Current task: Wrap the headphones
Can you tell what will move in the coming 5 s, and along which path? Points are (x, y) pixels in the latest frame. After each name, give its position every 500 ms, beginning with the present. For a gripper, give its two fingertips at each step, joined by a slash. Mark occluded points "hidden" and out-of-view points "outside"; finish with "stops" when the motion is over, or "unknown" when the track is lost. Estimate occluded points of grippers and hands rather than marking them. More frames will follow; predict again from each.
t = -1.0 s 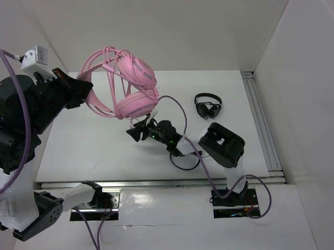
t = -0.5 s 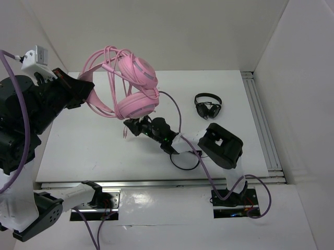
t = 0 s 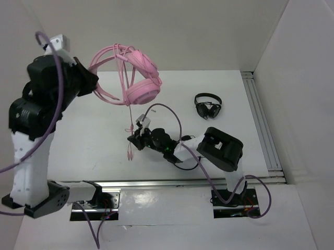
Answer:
pink headphones with cable: (125, 76) (113, 89) (124, 119) (134, 138) (137, 145) (131, 141) (128, 122) (133, 118) (134, 121) (139, 121) (145, 121)
robot's left gripper: (95, 76)/(96, 75) (83, 91)/(84, 91) (92, 121)/(93, 121) (115, 129)/(115, 129) (118, 128)/(119, 128) (112, 125)/(113, 125) (104, 108)/(104, 108) (111, 112)/(111, 112) (114, 122)/(115, 122) (118, 120)/(119, 120) (125, 122)/(125, 122)
robot's right gripper: (128, 138)/(128, 138) (122, 167)/(122, 167) (135, 148)/(136, 148) (148, 117)/(148, 117) (153, 111)/(154, 110) (164, 111)/(175, 101) (169, 119)/(184, 108) (183, 113)/(184, 113) (188, 118)/(188, 118) (187, 120)/(187, 120) (185, 123)/(185, 123)

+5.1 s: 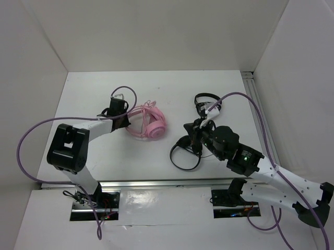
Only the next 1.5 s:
robot's left gripper: (126, 122)/(126, 122) (121, 120)/(136, 116) (103, 105)/(121, 100) (72, 139)/(91, 140)
robot's right gripper: (184, 124)/(184, 124) (174, 131)/(191, 122) (182, 121)/(202, 115) (209, 126)/(228, 120)

